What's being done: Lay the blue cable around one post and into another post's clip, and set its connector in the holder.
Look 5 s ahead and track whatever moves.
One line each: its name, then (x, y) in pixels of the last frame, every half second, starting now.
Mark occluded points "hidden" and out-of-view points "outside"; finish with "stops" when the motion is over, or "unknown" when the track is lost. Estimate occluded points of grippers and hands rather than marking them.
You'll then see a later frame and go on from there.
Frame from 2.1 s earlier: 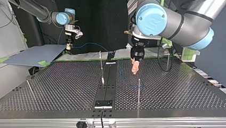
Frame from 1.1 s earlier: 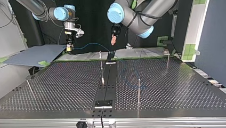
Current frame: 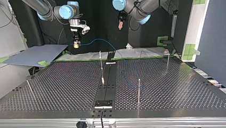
robot's left gripper: (121, 22) (120, 23) (115, 31) (112, 34) (108, 37) (107, 42) (106, 44) (105, 45) (105, 46) (106, 46) (108, 48)

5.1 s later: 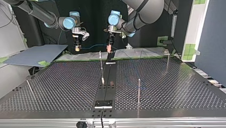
blue cable with connector: (127, 64) (128, 64) (126, 64) (126, 65) (125, 65) (124, 66) (123, 66) (122, 66) (121, 66) stops
robot's left gripper: (109, 48) (110, 48) (107, 51) (108, 53) (107, 55) (109, 57) (111, 58) (111, 59) (111, 59) (114, 61) (113, 60)
robot's right gripper: (79, 48) (77, 54) (76, 55) (75, 56) (75, 56) (73, 56) (71, 56) (69, 57) (68, 57) (63, 59) (63, 59)

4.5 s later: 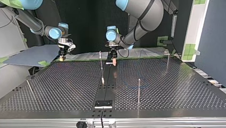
robot's left gripper: (114, 61) (113, 60) (110, 56) (107, 50) (103, 50) (103, 50) (101, 49) (100, 49) (100, 49) (105, 51) (115, 49)

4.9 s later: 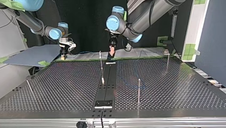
robot's left gripper: (112, 49) (122, 57) (127, 64) (134, 72) (147, 74) (144, 76) (143, 76) (146, 80) (145, 83) (145, 84) (147, 88)

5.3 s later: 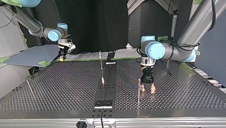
blue cable with connector: (116, 66) (115, 66) (113, 67) (112, 67) (110, 68) (109, 67) stops
robot's right gripper: (63, 58) (61, 60) (55, 66) (47, 72) (36, 74) (30, 72) (28, 70) (26, 71) (26, 72) (30, 73) (29, 73)

